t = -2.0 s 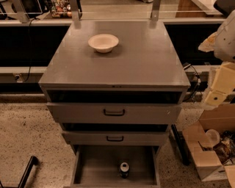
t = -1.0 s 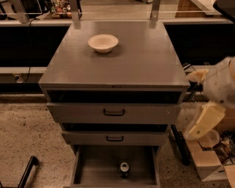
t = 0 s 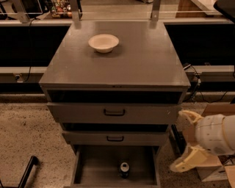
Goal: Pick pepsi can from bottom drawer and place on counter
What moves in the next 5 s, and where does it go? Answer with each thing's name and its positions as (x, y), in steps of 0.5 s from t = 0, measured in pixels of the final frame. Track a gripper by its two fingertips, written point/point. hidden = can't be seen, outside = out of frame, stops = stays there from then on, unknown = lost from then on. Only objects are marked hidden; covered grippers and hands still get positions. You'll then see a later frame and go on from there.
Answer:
robot gripper with yellow fingers: (180, 112)/(171, 168) (169, 119)/(156, 170) (158, 126)/(140, 172) (154, 130)/(138, 175) (143, 143)/(131, 185) (140, 147)/(130, 187) (137, 151)/(129, 187) (137, 150)/(128, 186) (140, 151)/(130, 183) (138, 152)/(128, 183) (136, 153)/(125, 183)

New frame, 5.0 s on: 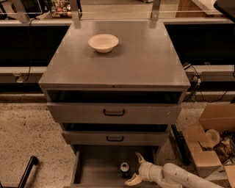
blue pepsi can: (124, 170) (124, 170) (124, 170) (124, 170) (125, 169) (126, 169) (126, 169) (132, 166) (138, 162) (142, 160) (142, 158)
robot gripper with yellow fingers: (136, 153)/(125, 183) (133, 151)/(122, 181) (130, 151)/(120, 180) (126, 156)/(120, 176) (123, 160)/(120, 171) (124, 160)/(121, 171) (124, 159)/(122, 171) (130, 155)/(127, 169) (135, 151)/(133, 167) (138, 148)/(137, 165) (136, 145)/(138, 165)

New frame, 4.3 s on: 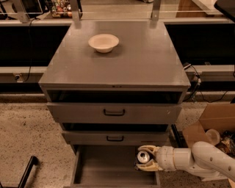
blue pepsi can: (142, 160) (142, 158) (143, 156) (147, 146) (167, 122) (169, 114) (166, 110) (151, 89) (142, 70) (149, 62) (155, 53)
robot gripper with yellow fingers: (138, 149)/(137, 166) (137, 146)/(137, 165) (135, 143)/(138, 164) (137, 132)/(142, 154) (158, 107)/(163, 127) (160, 98)/(165, 118) (158, 94)/(162, 113) (143, 74)/(146, 89) (136, 55)/(137, 68) (144, 45)/(142, 58) (152, 36)/(148, 49)

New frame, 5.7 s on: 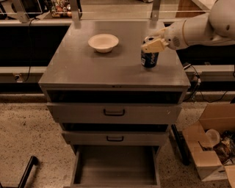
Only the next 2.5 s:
blue pepsi can: (150, 52) (148, 48) (146, 48) (145, 50) (144, 51) (144, 51)
robot gripper with yellow fingers: (146, 37)/(142, 47) (144, 34)/(140, 42) (145, 32)/(137, 43) (147, 30)/(135, 46) (150, 28)/(132, 49) (155, 24)/(133, 50)

